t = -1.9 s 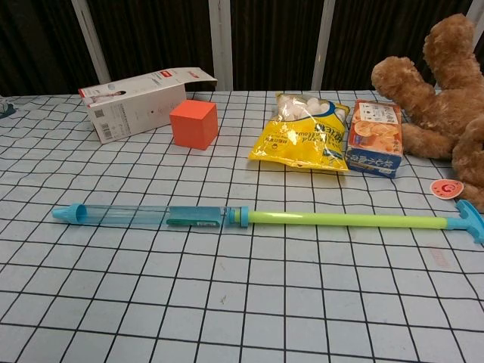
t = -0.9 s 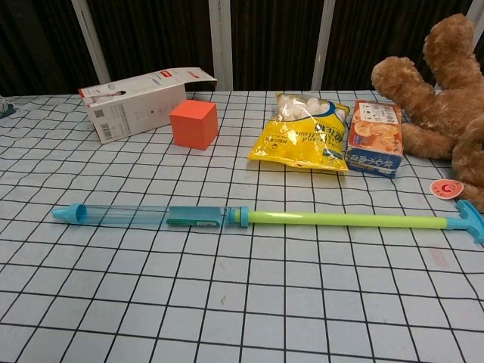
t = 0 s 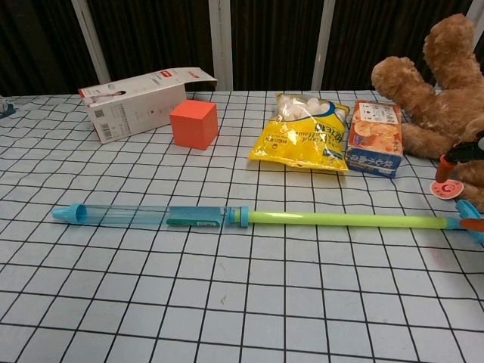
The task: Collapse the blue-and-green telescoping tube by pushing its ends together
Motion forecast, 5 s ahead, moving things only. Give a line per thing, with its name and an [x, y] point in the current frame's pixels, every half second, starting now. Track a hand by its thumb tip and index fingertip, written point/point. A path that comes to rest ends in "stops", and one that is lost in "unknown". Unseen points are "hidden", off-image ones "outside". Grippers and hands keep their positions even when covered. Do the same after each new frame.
blue-and-green telescoping tube: [268, 218] [268, 218] [268, 218] [268, 218] [268, 218] [269, 218] [259, 218] [261, 214] [266, 210] stops
left robot hand: outside outside outside outside outside outside outside outside [0, 199]/[8, 167] [35, 205]/[44, 178] [68, 215]/[78, 191]
right robot hand: [461, 223]/[440, 181] [443, 229]/[432, 200] [442, 224]/[436, 206] [448, 227]/[444, 210] [453, 229]/[450, 214] [455, 230]/[453, 218] [447, 232]/[445, 219] [448, 224]/[447, 212] [453, 218]/[452, 206] stops

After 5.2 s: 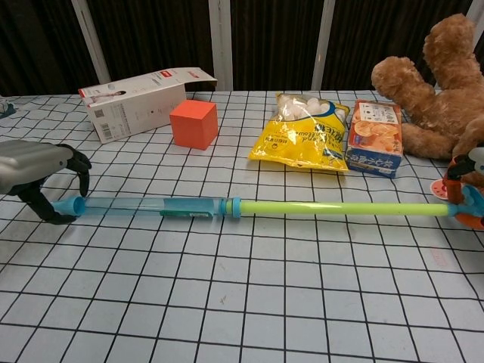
blue-and-green telescoping tube: [268, 207] [268, 209] [267, 207] [261, 205] [253, 201] [243, 200] [237, 204] [232, 210] [224, 222] [224, 238] [224, 234]
left robot hand: [75, 219]/[84, 195] [79, 218]/[84, 198] [76, 216]/[79, 197] [83, 215]/[86, 197] [95, 212]/[98, 193] [105, 210]/[107, 192] [120, 215]/[123, 195] [126, 218]/[131, 195] [125, 222]/[134, 192] [109, 219]/[136, 147] [24, 215]/[63, 119]
right robot hand: [455, 216]/[455, 203] [455, 216]/[455, 204] [455, 216]/[454, 203] [445, 212]/[443, 198] [425, 209]/[423, 195] [396, 206]/[394, 193] [373, 211]/[371, 197] [353, 215]/[353, 201] [335, 223]/[335, 208] [376, 197]/[346, 134] [479, 213]/[446, 117]

